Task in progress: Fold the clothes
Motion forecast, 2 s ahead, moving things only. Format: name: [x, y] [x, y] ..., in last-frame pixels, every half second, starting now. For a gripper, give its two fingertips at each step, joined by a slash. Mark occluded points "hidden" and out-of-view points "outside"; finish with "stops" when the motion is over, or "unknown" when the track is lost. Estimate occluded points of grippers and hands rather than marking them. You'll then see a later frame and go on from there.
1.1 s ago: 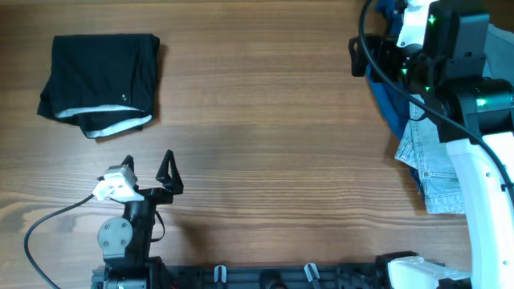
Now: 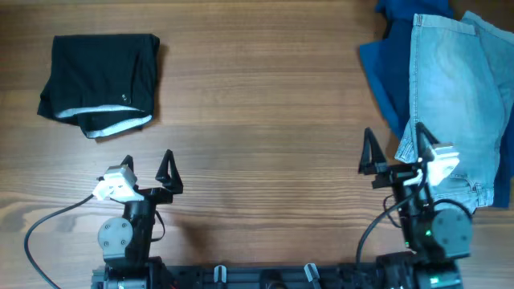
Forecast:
robot's right gripper: [369, 129]/[416, 123] [349, 154]/[391, 145] stops

